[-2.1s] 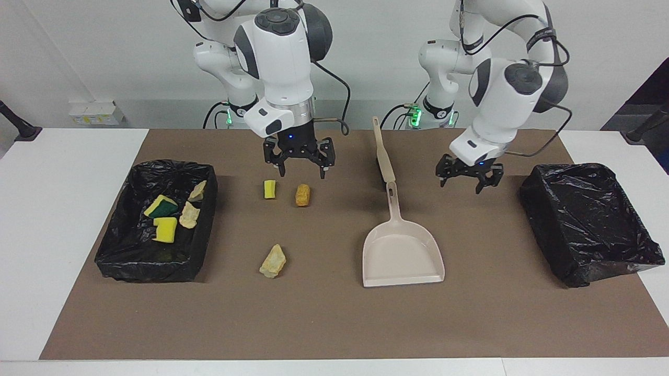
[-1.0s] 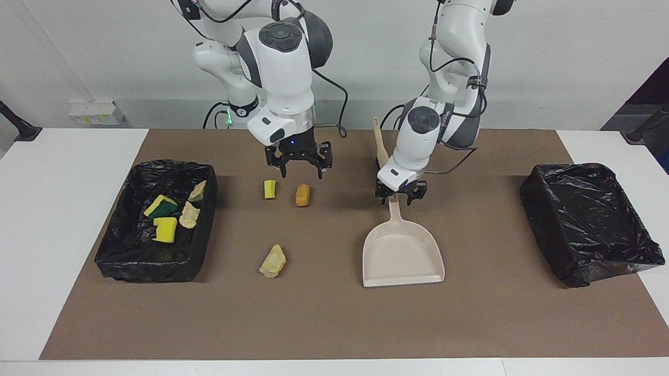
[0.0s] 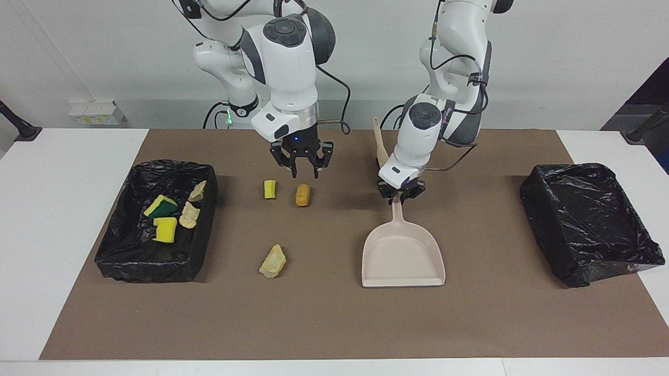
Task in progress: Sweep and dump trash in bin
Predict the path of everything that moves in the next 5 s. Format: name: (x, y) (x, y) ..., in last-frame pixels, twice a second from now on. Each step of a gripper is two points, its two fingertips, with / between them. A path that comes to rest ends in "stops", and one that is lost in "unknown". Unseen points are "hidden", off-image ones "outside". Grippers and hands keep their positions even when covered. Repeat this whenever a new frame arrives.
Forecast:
beige dustpan: (402, 251) (437, 269) (464, 275) (488, 279) (476, 266) (472, 261) (466, 257) (449, 244) (414, 226) (383, 206) (369, 202)
beige hand brush: (384, 159) (384, 159) (384, 159) (384, 159) (384, 159) (384, 159) (376, 158) (340, 155) (290, 159) (268, 173) (298, 188)
yellow and green sponge piece: (270, 189) (270, 189) (270, 189) (270, 189) (270, 189) (270, 189) (270, 189) (270, 189) (269, 189) (275, 189) (308, 189)
orange-brown nugget: (302, 195) (302, 195) (302, 195) (302, 195) (302, 195) (302, 195) (302, 195) (302, 195) (302, 195) (303, 195) (316, 198)
robot's left gripper: (391, 204)/(400, 204) (426, 217)/(436, 218) (456, 223)/(466, 224) (484, 222)/(495, 224) (495, 215)/(505, 221) (498, 214)/(507, 221) (499, 214)/(508, 221) (494, 211)/(502, 218) (458, 201)/(463, 209) (428, 187)/(431, 195) (414, 182)/(417, 190)
robot's right gripper: (296, 176)/(316, 176) (312, 164)/(336, 164) (345, 132)/(374, 128) (366, 119)/(390, 116) (363, 130)/(385, 127) (369, 136)/(384, 133) (377, 134)/(384, 133) (354, 130)/(362, 131) (306, 131)/(313, 135) (283, 142)/(289, 146) (309, 160)/(315, 162)

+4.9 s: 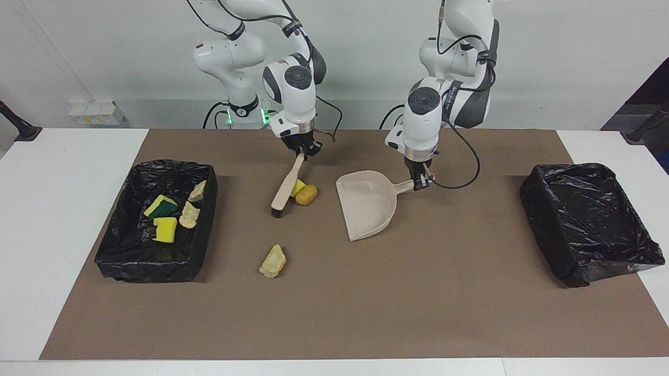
beige dustpan: (369, 202) (369, 202) (382, 208) (400, 218) (405, 226) (399, 233) (390, 234) (391, 232) (392, 231) (390, 227) (386, 223)
beige hand brush: (286, 187) (337, 192) (366, 185) (368, 188) (338, 212) (287, 246) (260, 263) (288, 257) (346, 232) (365, 218) (348, 219)
yellow and green sponge piece: (297, 188) (347, 192) (381, 185) (390, 192) (386, 203) (380, 210) (372, 211) (374, 210) (374, 209) (375, 205) (371, 201)
orange-brown nugget: (306, 195) (348, 209) (384, 213) (402, 222) (407, 231) (401, 239) (394, 238) (396, 237) (396, 236) (394, 231) (390, 227)
pale yellow irregular chunk: (273, 261) (273, 261) (273, 261) (273, 261) (273, 261) (273, 261) (276, 260) (295, 249) (332, 226) (343, 222) (346, 221)
robot's left gripper: (414, 183)/(417, 190) (414, 182)/(417, 189) (429, 191)/(432, 199) (447, 197)/(451, 205) (449, 205)/(454, 213) (444, 210)/(449, 219) (435, 209)/(440, 217) (437, 207)/(442, 215) (436, 207)/(441, 215) (436, 203)/(441, 211) (432, 200)/(436, 208)
robot's right gripper: (299, 157)/(306, 159) (343, 163)/(350, 165) (370, 150)/(377, 149) (359, 158)/(366, 157) (335, 173)/(343, 172) (284, 208)/(292, 207) (237, 228)/(246, 226) (282, 221)/(290, 219) (334, 200)/(341, 198) (351, 184)/(359, 183) (316, 192)/(324, 192)

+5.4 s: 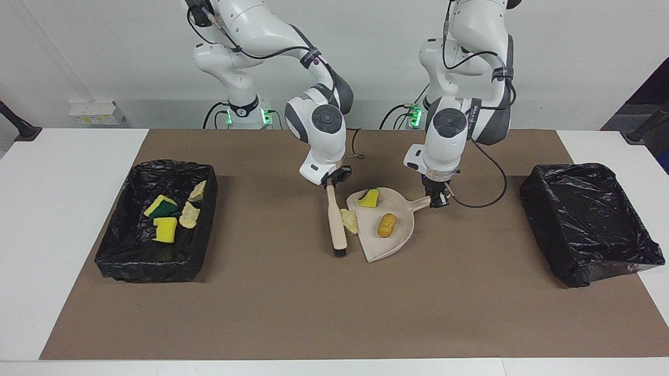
beige dustpan: (384, 219) (387, 220) (410, 227) (440, 227) (488, 218) (541, 197) (593, 190) (629, 196) (644, 197) (644, 187) (591, 207)
beige hand brush: (336, 220) (362, 208) (361, 200) (363, 174) (374, 151) (370, 153) stops
yellow and green sponge piece: (369, 197) (378, 197) (396, 204) (425, 200) (469, 190) (522, 170) (574, 163) (606, 170) (604, 180) (599, 186) hidden
orange-brown nugget: (387, 225) (391, 227) (414, 233) (445, 233) (491, 224) (544, 204) (596, 196) (616, 205) (598, 220) (603, 220) hidden
pale yellow irregular chunk: (348, 220) (374, 214) (392, 219) (421, 218) (465, 210) (518, 189) (569, 182) (593, 193) (584, 208) (591, 207) hidden
robot's left gripper: (429, 199)/(433, 207) (433, 202)/(437, 209) (455, 209)/(459, 216) (487, 208)/(492, 217) (536, 196)/(543, 205) (595, 177)/(601, 186) (661, 165)/outside outside outside outside (666, 163)/outside
robot's right gripper: (326, 187)/(333, 186) (349, 176)/(356, 174) (348, 168)/(356, 166) (356, 142)/(364, 141) (366, 123)/(372, 122) (364, 124)/(370, 124) (362, 129)/(369, 129) (363, 129)/(383, 128) (360, 129)/(387, 129) (320, 132)/(352, 133) (244, 139)/(278, 140)

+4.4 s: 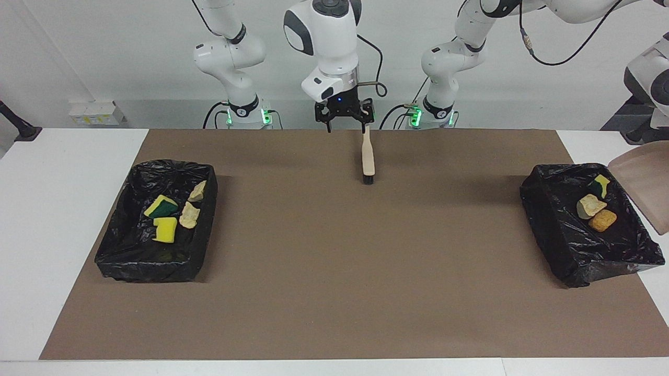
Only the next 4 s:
beige dustpan: (656, 183) (603, 202) (541, 226) (465, 248) (416, 256) (408, 253) stops
robot's left gripper: outside outside (593, 181)/(603, 189) (484, 201)/(494, 206) (414, 206)/(424, 208) (392, 205)/(401, 204) (395, 206)/(420, 204) (469, 217)/(500, 215) (508, 175)/(542, 175)
robot's right gripper: (331, 131)/(362, 132) (263, 137)/(296, 139) (210, 140)/(247, 141) (192, 144)/(229, 146) (182, 145)/(219, 148) (186, 144)/(223, 146) (179, 138)/(216, 141) (184, 138)/(221, 141) (177, 138)/(214, 142)

